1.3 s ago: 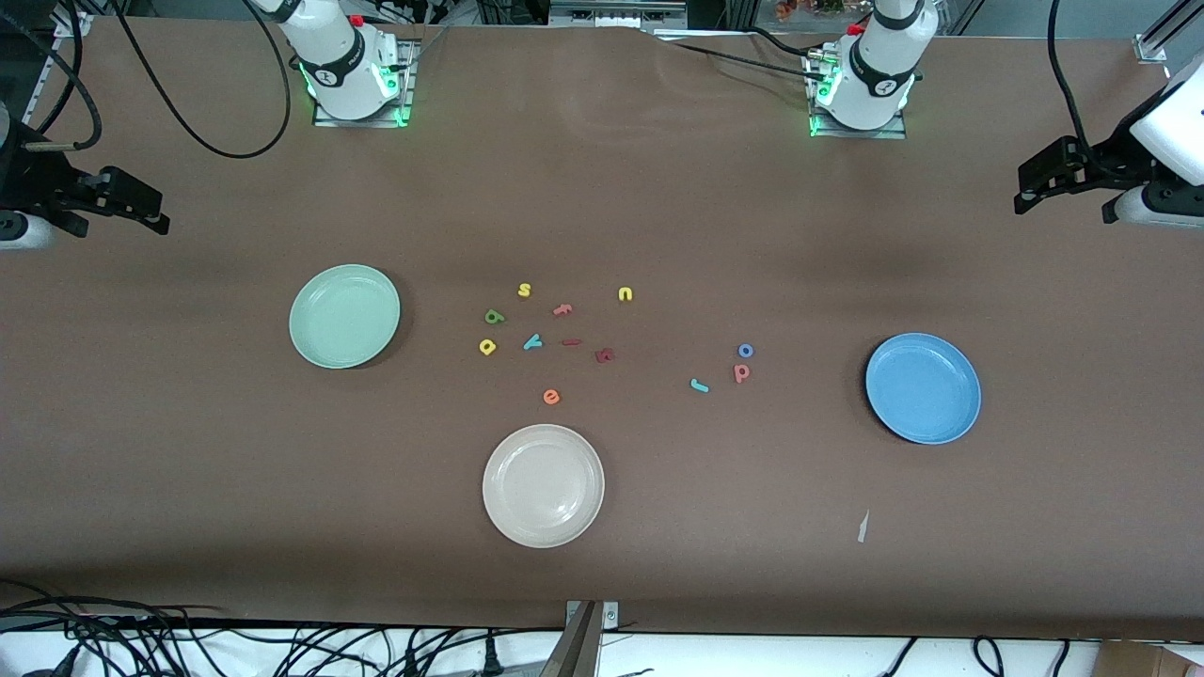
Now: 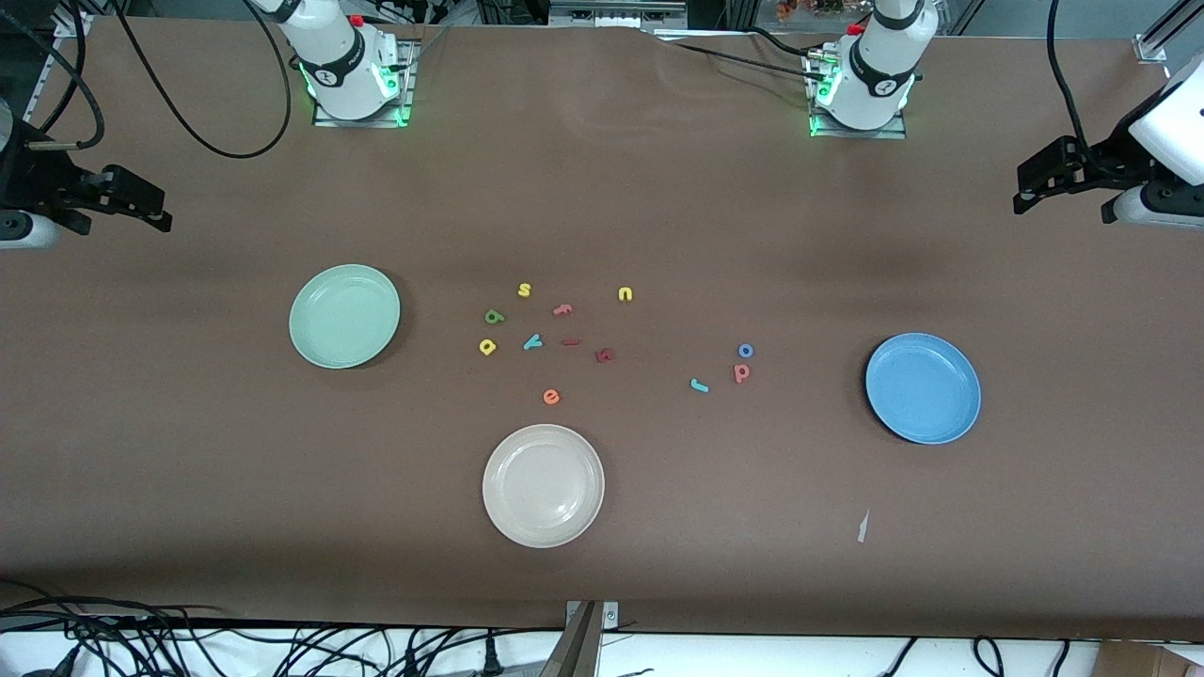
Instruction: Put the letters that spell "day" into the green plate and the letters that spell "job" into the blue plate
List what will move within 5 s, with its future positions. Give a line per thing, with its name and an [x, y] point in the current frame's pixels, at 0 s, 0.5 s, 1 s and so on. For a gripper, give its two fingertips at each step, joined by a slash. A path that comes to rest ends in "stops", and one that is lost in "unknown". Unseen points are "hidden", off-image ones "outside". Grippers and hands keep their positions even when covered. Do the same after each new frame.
robot's left gripper: [1017, 206]/[1098, 213] [1016, 206]/[1097, 213] [1016, 205]/[1097, 213] [1014, 205]/[1094, 212] [1012, 204]/[1093, 212] [995, 200]/[1077, 211] stops
robot's right gripper: [94, 228]/[168, 226] [95, 228]/[168, 226] [95, 228]/[168, 226] [95, 228]/[168, 226] [95, 228]/[168, 226] [95, 228]/[168, 225] [95, 228]/[168, 225] [95, 228]/[168, 225] [95, 228]/[168, 225] [96, 228]/[169, 225] [163, 217]/[229, 211]

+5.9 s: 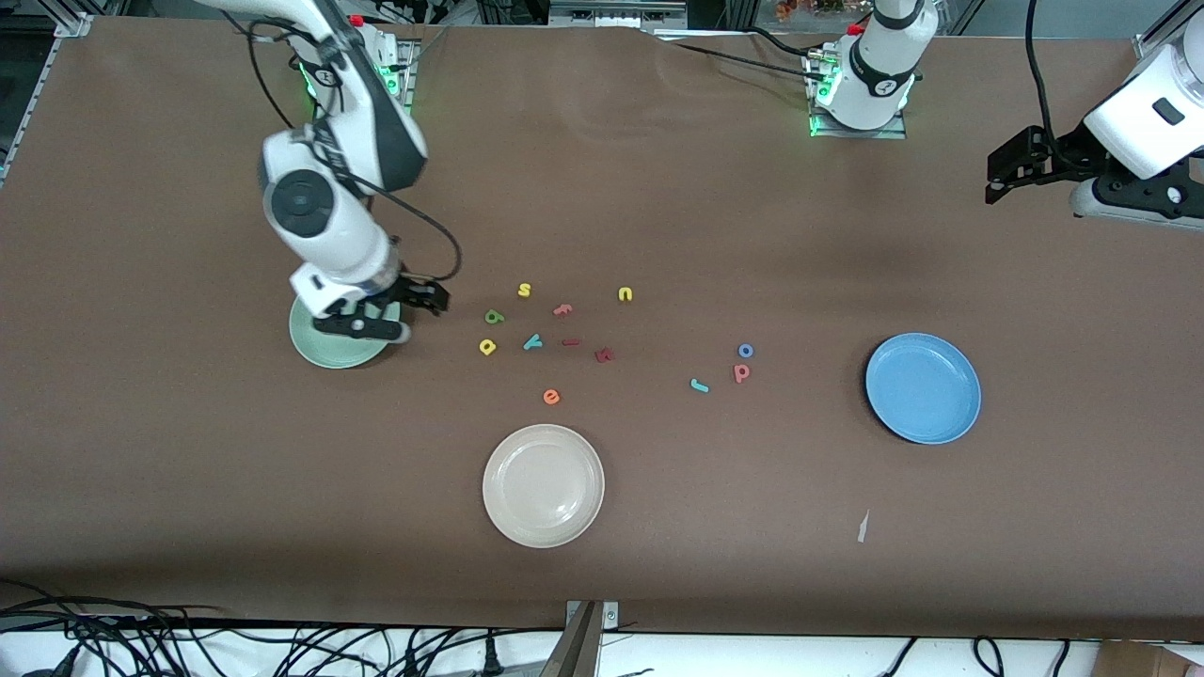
yellow letter a: [487, 346] [487, 346] hidden hidden hidden hidden hidden hidden [350, 316] stops
robot's left gripper: [989, 196]/[1070, 207] [984, 216]/[1061, 225] [953, 234]/[1024, 244] [923, 252]/[990, 263] [853, 301]/[909, 311] [785, 316]/[837, 328] [727, 329]/[775, 340] [723, 334]/[765, 344] [726, 341]/[756, 348] [736, 346]/[749, 349] [797, 365]/[812, 367]
robot's right gripper: [383, 305]/[435, 312] [435, 342]/[478, 363] [469, 330]/[503, 355] [469, 336]/[496, 356] [478, 344]/[492, 353] [449, 353]/[461, 361] [351, 338]/[367, 344] [333, 310]/[347, 316] [329, 306]/[360, 319] [397, 294]/[437, 322] [468, 295]/[486, 338]

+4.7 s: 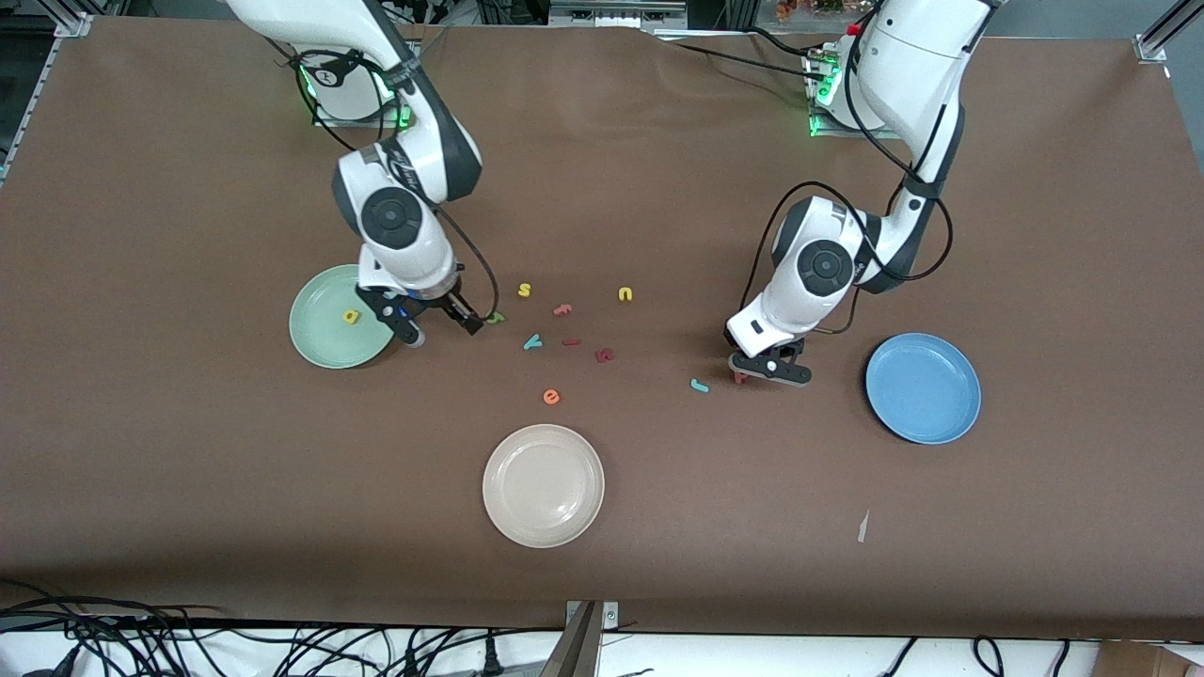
green letter d: [493, 316] hidden hidden hidden hidden hidden hidden hidden [376, 314] stops
robot's left gripper: [741, 351]/[755, 354] [839, 365]/[854, 368] [887, 362]/[903, 366] [876, 359]/[913, 370] [798, 357]/[834, 371] [715, 365]/[749, 374] [726, 373]/[760, 381] [728, 371]/[759, 377] [737, 374]/[751, 377] [767, 385]/[782, 388] [896, 386]/[911, 392]
robot's right gripper: [435, 292]/[468, 327] [482, 296]/[494, 339] [489, 303]/[497, 341] [491, 322]/[494, 335] [447, 318]/[450, 332] [381, 309]/[387, 323] [367, 302]/[375, 319] [390, 290]/[414, 331] [470, 297]/[505, 330] [495, 312]/[529, 344] [510, 317]/[543, 347]

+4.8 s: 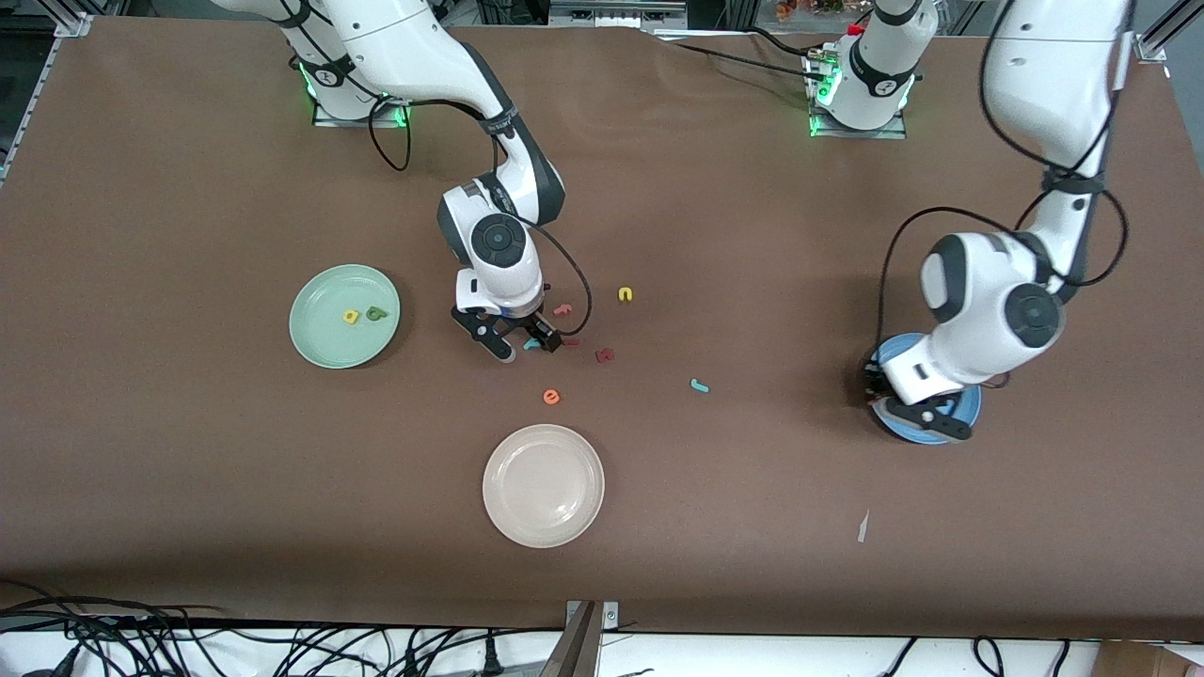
teal letter y: [532, 342] [532, 342] [532, 342] [531, 342] [507, 340] [443, 336] hidden hidden hidden hidden [324, 305]
robot's left gripper: [870, 392]/[885, 398] [891, 377]/[920, 391] [816, 374]/[853, 389] [720, 371]/[756, 383] [690, 378]/[726, 387] [679, 384]/[711, 378] [679, 382]/[714, 379] [674, 373]/[709, 375] [683, 375]/[706, 377] stops
robot's right gripper: [510, 316]/[544, 345] [514, 319]/[543, 347] [525, 329]/[538, 342] [527, 331]/[536, 340] [513, 333]/[522, 342] [449, 320]/[459, 331] [346, 299]/[357, 309] [312, 289]/[323, 300] [303, 278]/[342, 309] [280, 301]/[334, 326] [245, 340]/[309, 351]

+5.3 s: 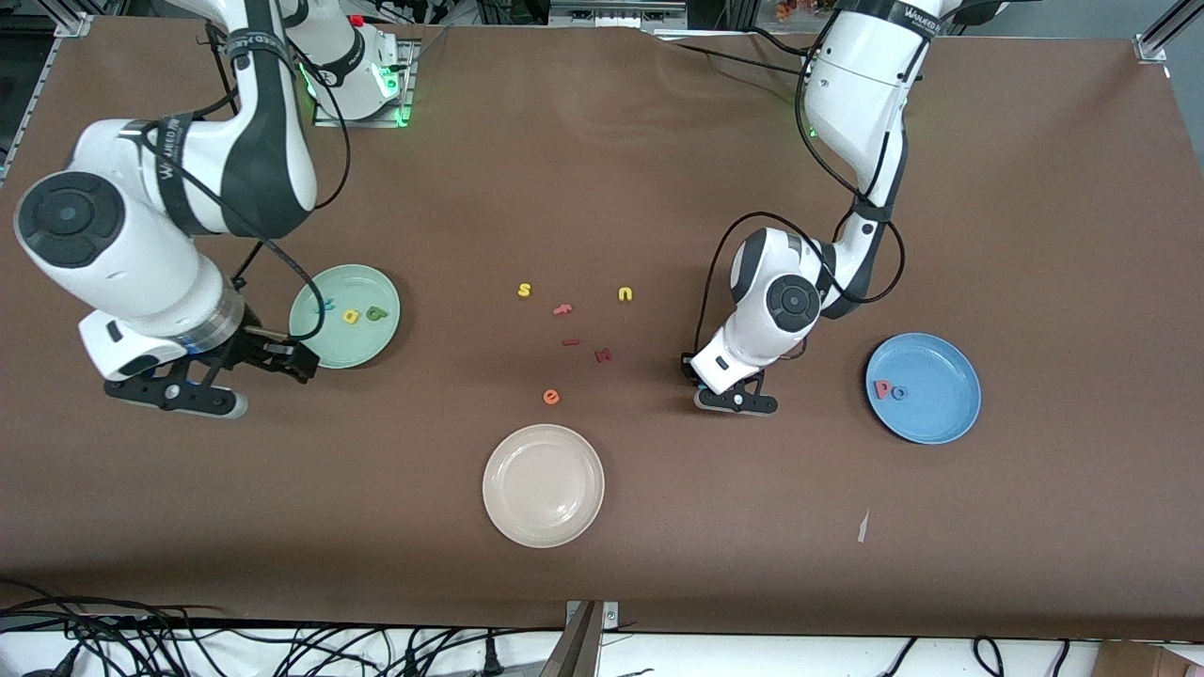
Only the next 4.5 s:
robot's left gripper: [692, 380]/[709, 381] [696, 381]/[704, 382] [752, 404]/[761, 404] [889, 389]/[897, 390] [886, 369]/[913, 376] [942, 323]/[993, 336] [1012, 222]/[1083, 241] [991, 202]/[1068, 208] [992, 216]/[1070, 221] [995, 220]/[1074, 225]
robot's right gripper: [235, 362]/[302, 375] [152, 319]/[225, 325] [128, 253]/[202, 252] [100, 226]/[173, 228] [121, 222]/[193, 222] [109, 223]/[181, 224] [113, 227]/[185, 228] [112, 233]/[184, 233] stops

